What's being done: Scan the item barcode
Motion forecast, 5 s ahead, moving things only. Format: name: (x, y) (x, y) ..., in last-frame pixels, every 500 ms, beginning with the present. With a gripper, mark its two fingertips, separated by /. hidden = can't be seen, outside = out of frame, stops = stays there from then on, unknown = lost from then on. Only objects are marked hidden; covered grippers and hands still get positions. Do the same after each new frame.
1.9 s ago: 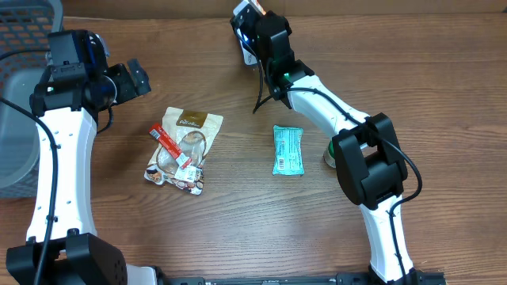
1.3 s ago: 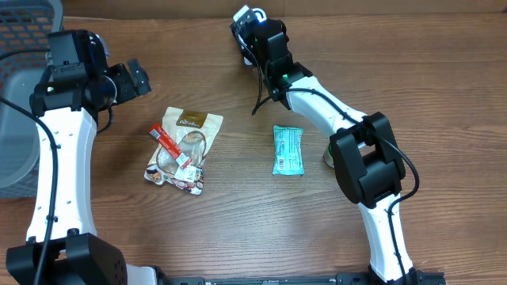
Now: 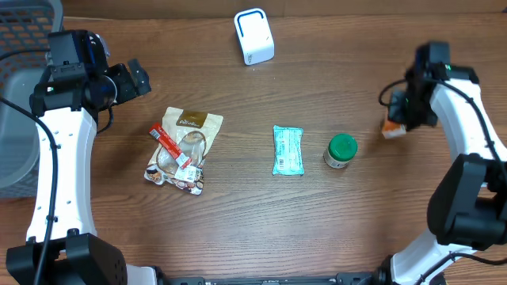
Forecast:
small orange packet: (394, 127) (400, 138) stops
robot's right gripper: (401, 120)/(401, 120) (395, 128)/(426, 139) (366, 82)/(400, 98) (362, 82)/(396, 98) stops

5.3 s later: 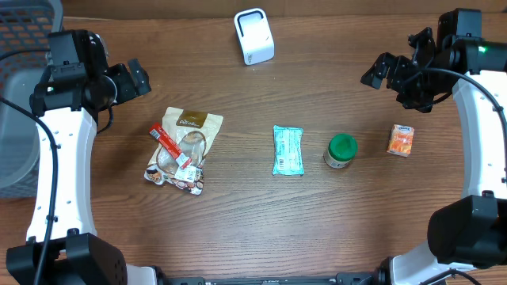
teal wipes packet: (288, 150) (288, 150) (288, 150) (288, 150) (288, 150) (287, 150) (274, 154) (273, 154) (275, 152) stops
robot's right gripper: (362, 82)/(396, 98) (362, 82)/(396, 98) (365, 77)/(399, 92) (331, 94)/(342, 96) (291, 144)/(313, 145) (282, 159)/(299, 160) (246, 170)/(264, 170) (267, 142)/(288, 142) (287, 149)/(307, 147) (287, 154)/(301, 152) (292, 155)/(293, 154)

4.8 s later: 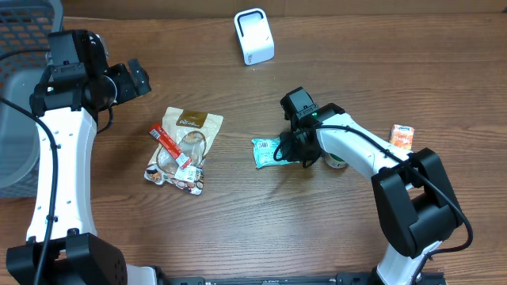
teal wipes packet: (277, 151) (278, 148) (276, 126) (275, 128) (273, 123) (273, 120) (293, 92) (298, 59) (283, 35) (268, 10) (266, 12)
robot's right gripper: (289, 154)/(296, 154) (292, 150)/(292, 150) (291, 132)/(291, 132) (289, 134)/(290, 134) (287, 128)/(287, 128) (286, 125)/(286, 125) (309, 113)/(309, 113) (317, 48)/(317, 48) (299, 4)/(299, 4) (279, 2)/(279, 2) (274, 17)/(274, 17)

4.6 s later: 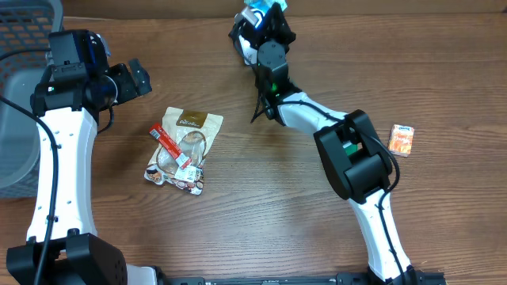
small orange packet: (401, 140) (401, 140) (401, 140) (401, 140) (401, 140) (401, 140) (401, 141) (401, 142) hidden hidden (411, 138)
teal wipes packet: (265, 5) (266, 13) (268, 22) (303, 12) (347, 31) (366, 85) (364, 122) (369, 140) (385, 148) (398, 155) (398, 158)
robot's right gripper: (277, 7)/(277, 7) (274, 18)/(274, 18) (279, 24)/(279, 24) outside (360, 44)/(360, 44) (388, 94)/(388, 94) (375, 132)/(375, 132) (373, 141)/(373, 141) (394, 154)/(394, 154) (403, 155)/(427, 172) (374, 116)/(408, 132)

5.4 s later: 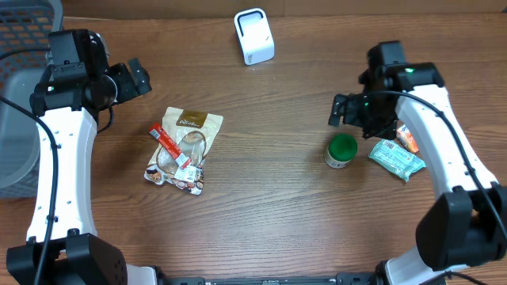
jar with green lid: (341, 150) (341, 150) (342, 151) (315, 150) (302, 150) stops
robot's right gripper: (330, 123)/(367, 132) (325, 138)/(360, 145) (332, 144)/(355, 148) (305, 144)/(327, 144) (291, 144)/(316, 143) (291, 141)/(323, 139) (290, 137)/(326, 137) (287, 143)/(325, 142) (290, 150)/(325, 149) stops

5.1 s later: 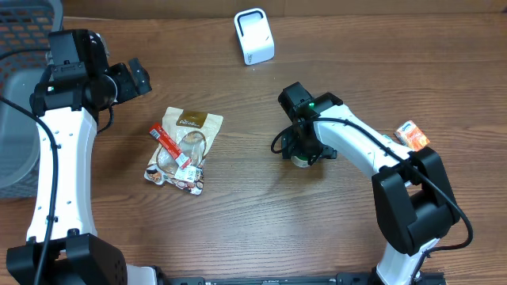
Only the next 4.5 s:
jar with green lid: (303, 150) (305, 150) (305, 143) hidden hidden (253, 18) (254, 14) (255, 9) (254, 8) hidden
robot's right gripper: (292, 153)/(322, 152) (296, 153)/(319, 152) (295, 144)/(319, 143) (280, 107)/(306, 105) (256, 61)/(280, 58) (247, 27)/(269, 24) (252, 4)/(274, 3) (250, 13)/(271, 12) (250, 15)/(271, 14) outside

